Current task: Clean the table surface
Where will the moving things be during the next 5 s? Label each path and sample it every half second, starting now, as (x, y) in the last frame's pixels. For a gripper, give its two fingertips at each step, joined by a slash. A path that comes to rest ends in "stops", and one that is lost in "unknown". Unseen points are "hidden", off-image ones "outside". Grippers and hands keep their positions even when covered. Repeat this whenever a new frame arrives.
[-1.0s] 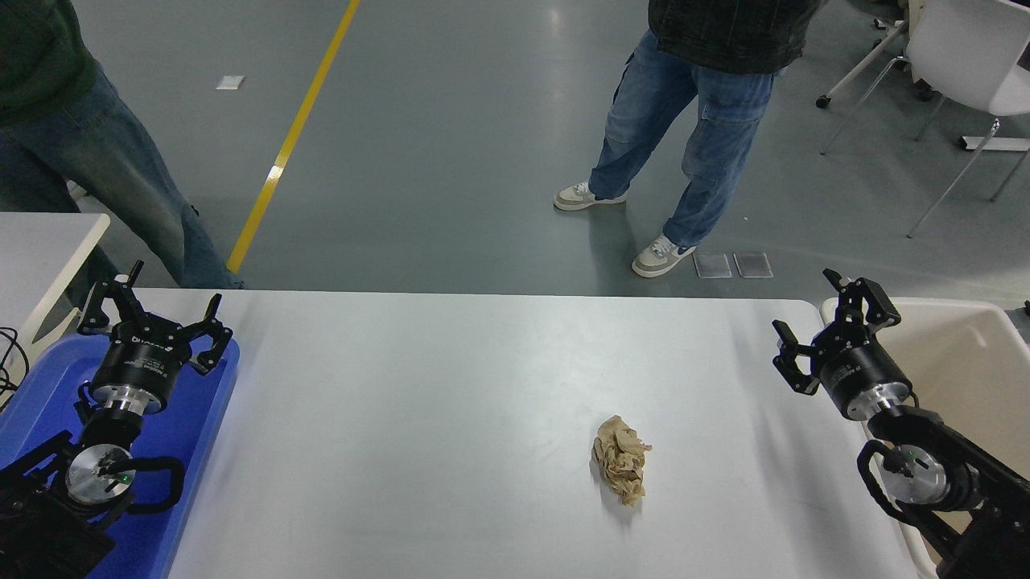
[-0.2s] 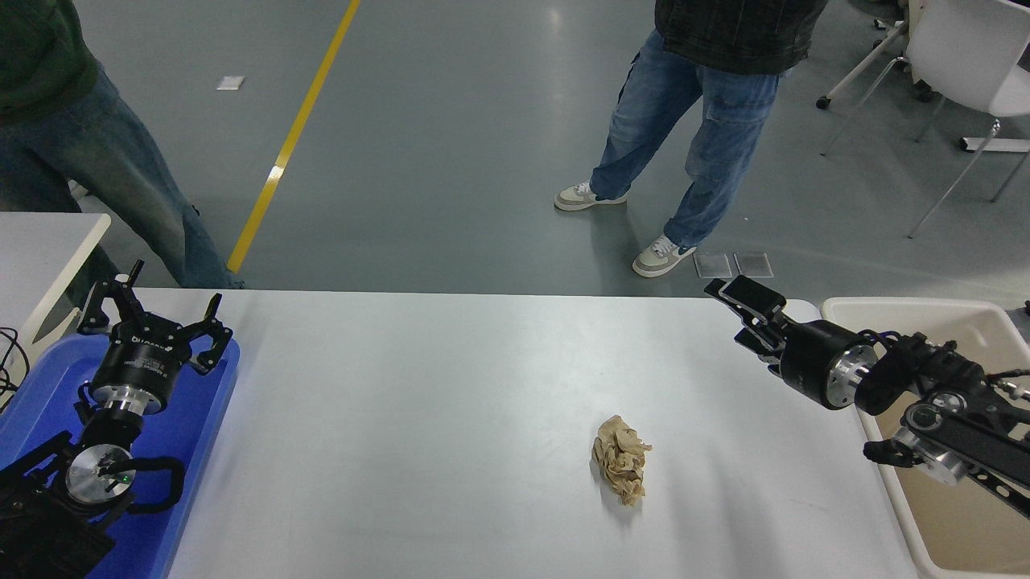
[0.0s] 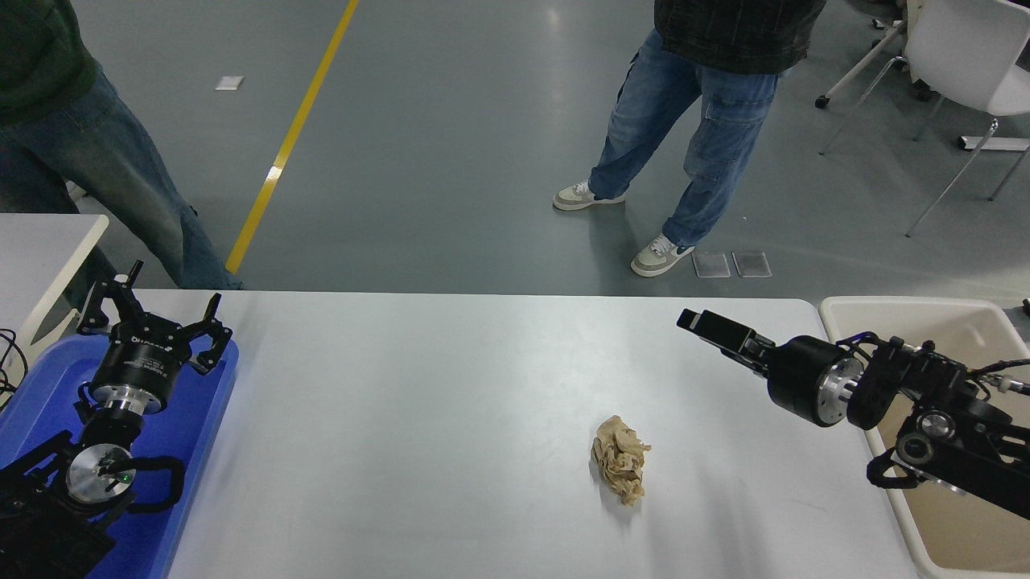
crumpled brown paper: (621, 460) (621, 460) (621, 460) (621, 460) (620, 459) (612, 456) (600, 451) (630, 382) (697, 309) (811, 223) (953, 200)
robot's right gripper: (682, 307)/(720, 336) (575, 411)/(624, 402) (560, 445)/(609, 423) (580, 450)/(629, 426) (580, 464)/(629, 440) (597, 462)/(600, 460) (590, 458)/(590, 458) (594, 405)/(594, 405) (684, 287)/(684, 287) (813, 209)/(813, 209) (943, 191)/(943, 191)

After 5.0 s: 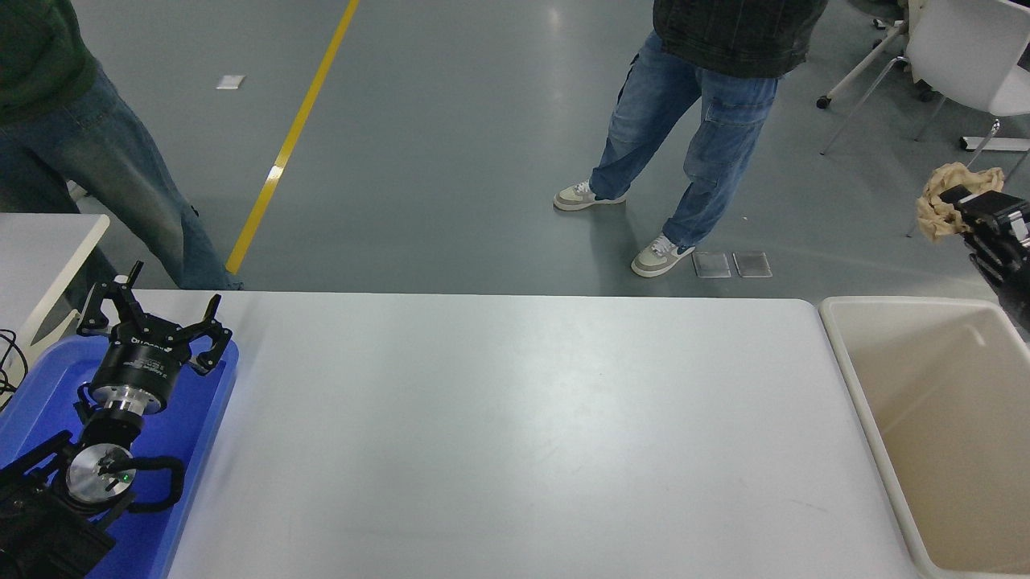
crumpled brown paper: (956, 199) (1004, 255) (1003, 334) (997, 391) (1006, 404) (999, 415) hidden hidden hidden hidden hidden
robot's right gripper: (945, 192)/(945, 192) (1007, 247)/(1007, 247) (1011, 328)/(1011, 328) (1010, 387)/(1010, 387) (1024, 385)/(1026, 419) outside outside outside (975, 329)/(929, 376) (904, 259)/(836, 298) (848, 248)/(786, 290)

